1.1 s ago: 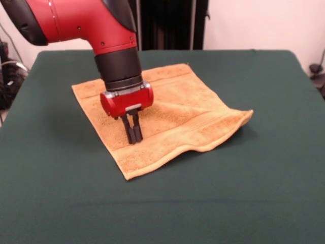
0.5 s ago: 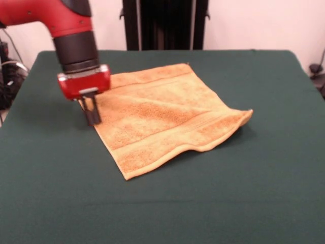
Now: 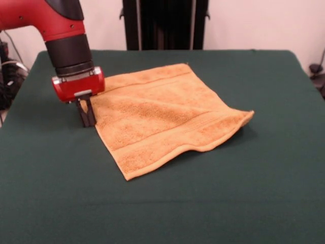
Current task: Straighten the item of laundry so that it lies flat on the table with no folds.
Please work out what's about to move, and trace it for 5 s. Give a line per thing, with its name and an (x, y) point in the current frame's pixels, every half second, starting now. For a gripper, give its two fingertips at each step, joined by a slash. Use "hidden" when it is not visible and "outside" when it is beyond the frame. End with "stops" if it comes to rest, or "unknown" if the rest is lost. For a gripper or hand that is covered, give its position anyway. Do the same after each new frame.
orange towel: (156, 113) (157, 113) (157, 114) (157, 114) (157, 114) (157, 114) (157, 121) (153, 138) (147, 166) stops
gripper: (93, 124)/(93, 124) (96, 123)/(96, 123) (102, 116)/(102, 116) (126, 119)/(126, 119) (144, 134)/(144, 134) (138, 152)/(138, 152) (134, 170)/(134, 170) (128, 196)/(128, 196) (106, 233)/(106, 233) (107, 217)/(107, 217) (112, 181)/(112, 181)

